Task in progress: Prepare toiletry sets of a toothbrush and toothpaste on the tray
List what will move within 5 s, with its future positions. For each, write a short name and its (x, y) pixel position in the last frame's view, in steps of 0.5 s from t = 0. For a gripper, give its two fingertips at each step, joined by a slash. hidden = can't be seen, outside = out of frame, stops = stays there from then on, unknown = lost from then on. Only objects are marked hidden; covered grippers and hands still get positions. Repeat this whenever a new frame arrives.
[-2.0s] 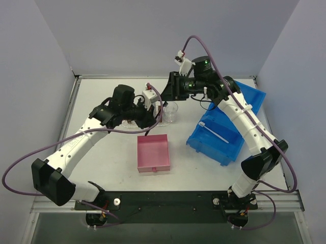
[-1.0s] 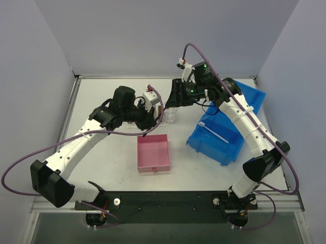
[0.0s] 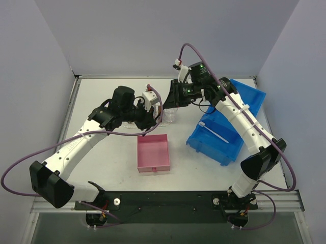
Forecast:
black toothbrush: (154, 121) (159, 117) (148, 109) (139, 102) (134, 99) (135, 101) (135, 104) (134, 105) (135, 107) stops
robot's left gripper: (156, 123)/(156, 123) (151, 117)/(157, 124) (118, 109)/(128, 109) (103, 125)/(113, 122) (104, 125)/(114, 124) (104, 126)/(114, 125) (104, 127)/(114, 126) stops
robot's right gripper: (164, 107)/(166, 107) (167, 104)/(169, 104) (158, 94)/(160, 93) (139, 95)/(141, 94) (134, 91)/(136, 89) (135, 94)/(137, 93) (134, 98)/(136, 97) (133, 98)/(134, 97) (134, 100)/(135, 98) stops

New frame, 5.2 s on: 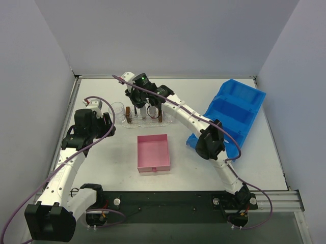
robot's left gripper: (105, 129)/(115, 128) (105, 129)/(115, 128) (105, 129)/(115, 128) (105, 129)/(115, 128) (99, 119)/(110, 118) (99, 110)/(109, 108) (112, 111)/(121, 110) stops
robot's right gripper: (133, 103)/(135, 102) (133, 103)/(135, 101) (132, 104)/(136, 99) (129, 103)/(136, 95) (134, 92)/(143, 86) (190, 84)/(201, 82) (194, 117)/(202, 114) (193, 122)/(199, 118) (196, 123)/(201, 119) (197, 125)/(201, 121) (197, 126)/(202, 122)

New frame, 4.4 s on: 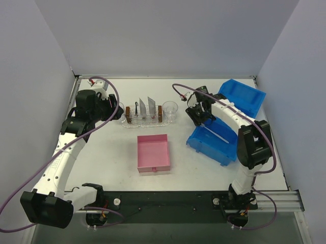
white toothbrush: (213, 132) (214, 133) (214, 134) (214, 134) (210, 128) (213, 119) (205, 110) (190, 101) (186, 97) (171, 93) (165, 107)
robot's left gripper: (114, 110)/(123, 110) (114, 111)/(123, 110) (114, 111)/(123, 111) (114, 111)/(123, 111) (115, 111)/(123, 111) (129, 102)/(137, 104) (160, 92)/(167, 95) (178, 95)/(184, 99) (189, 106)/(191, 107) (177, 108)/(178, 109) (165, 126)/(166, 126)
robot's right gripper: (196, 125)/(201, 121) (197, 126)/(202, 122) (199, 125)/(202, 122) (200, 124)/(202, 122) (196, 115)/(199, 114) (202, 100)/(204, 99) (205, 88)/(208, 87) (198, 78)/(201, 79) (195, 76)/(197, 77) (196, 79)/(207, 80) (182, 87)/(191, 86)

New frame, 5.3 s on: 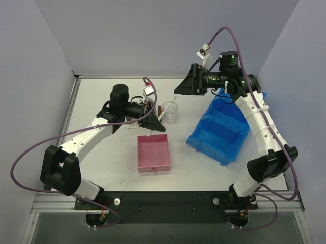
white toothbrush: (162, 116) (162, 116) (161, 116) (160, 116) (160, 116) (161, 116) (158, 115) (150, 111) (143, 106) (141, 105) (140, 103)
robot's left gripper: (165, 129)/(165, 130) (165, 129)/(165, 129) (164, 129)/(164, 129) (164, 129)/(163, 129) (163, 129)/(163, 129) (157, 120)/(158, 121) (140, 101)/(147, 101) (125, 98)/(136, 98) (120, 100)/(132, 102) stops
robot's right gripper: (174, 92)/(180, 92) (171, 94)/(175, 95) (170, 95)/(173, 96) (168, 97)/(171, 98) (169, 98)/(170, 98) (169, 97)/(171, 97) (167, 102)/(170, 102) (155, 99)/(159, 98) (148, 95)/(152, 94) (145, 94)/(149, 93) (144, 90)/(148, 89)

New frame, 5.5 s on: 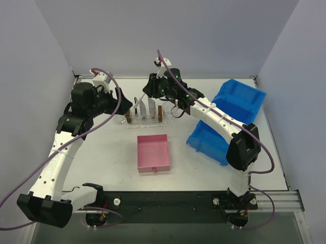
white toothbrush: (139, 101) (138, 103) (137, 105) (138, 107) stops
robot's right gripper: (144, 90)/(148, 89) (141, 94)/(145, 92) (140, 95)/(144, 94) (139, 97)/(143, 96) (140, 100)/(144, 99) (141, 101)/(144, 99) (140, 102)/(144, 101) (139, 102)/(143, 101) (140, 105)/(145, 103) (138, 104)/(146, 101) (138, 102)/(147, 99)

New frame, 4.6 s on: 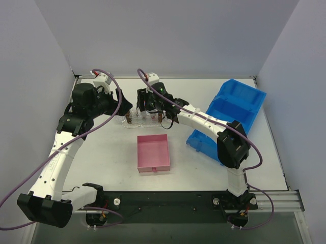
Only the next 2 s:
robot's left gripper: (119, 102)/(132, 105) (116, 102)/(129, 103) (103, 106)/(117, 103) (86, 102)/(102, 96) (81, 101)/(97, 93)
robot's right gripper: (138, 104)/(147, 101) (140, 99)/(150, 96) (179, 92)/(190, 91) (204, 92)/(217, 93) (206, 95)/(219, 96)

